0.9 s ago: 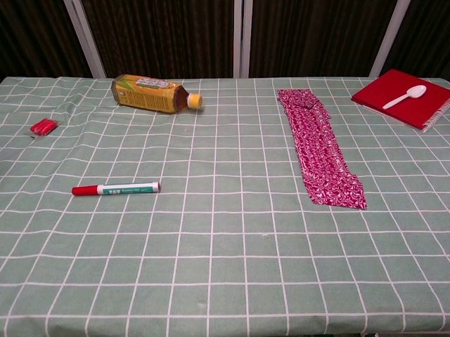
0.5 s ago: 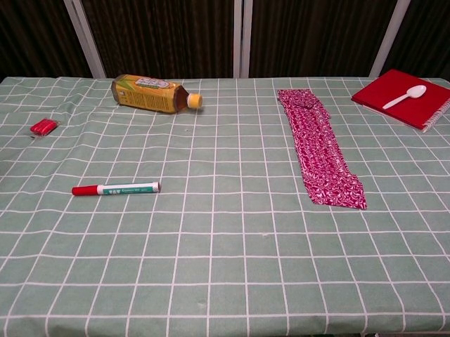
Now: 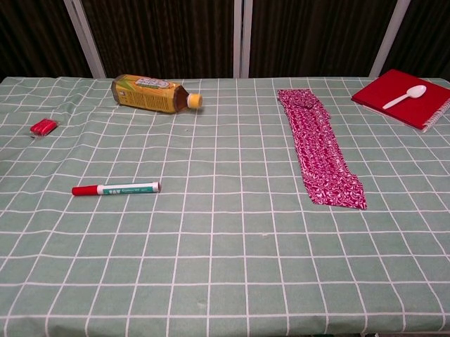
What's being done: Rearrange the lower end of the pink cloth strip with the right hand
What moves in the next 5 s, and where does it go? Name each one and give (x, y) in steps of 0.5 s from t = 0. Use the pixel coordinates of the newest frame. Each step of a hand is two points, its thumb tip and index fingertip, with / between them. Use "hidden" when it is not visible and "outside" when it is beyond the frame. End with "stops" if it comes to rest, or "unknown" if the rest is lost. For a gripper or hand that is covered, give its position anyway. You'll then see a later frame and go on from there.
pink patterned playing card: (337, 194) (337, 194) (337, 194) (337, 194) (354, 198) (389, 202) (411, 204) (414, 205) (425, 209) (446, 211) hidden
pink patterned playing card: (335, 191) (335, 191) (335, 191) (335, 191) (345, 194) (357, 197) stops
right robot hand: outside (443, 206)/(395, 176) (404, 206)/(360, 182) (377, 207)/(336, 189) (396, 216)/(354, 198) (433, 223)/(393, 203) (449, 224)/(426, 202) (449, 219)/(405, 195) (449, 225)/(408, 202) (449, 219)/(422, 195) (414, 209)/(372, 187)

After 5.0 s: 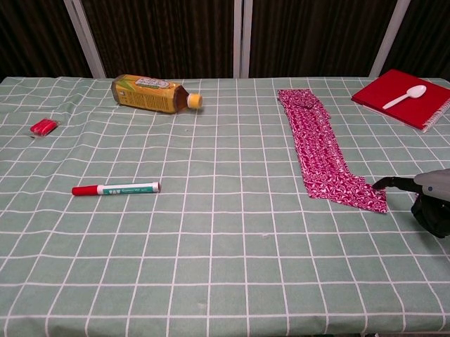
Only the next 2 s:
pink patterned playing card: (359, 197) (336, 202) (307, 208) (272, 218) (252, 223)
right robot hand: (414, 209)/(372, 187) (390, 217)/(346, 195) (360, 226)/(316, 203) (326, 231)/(281, 210) (306, 232)/(262, 213)

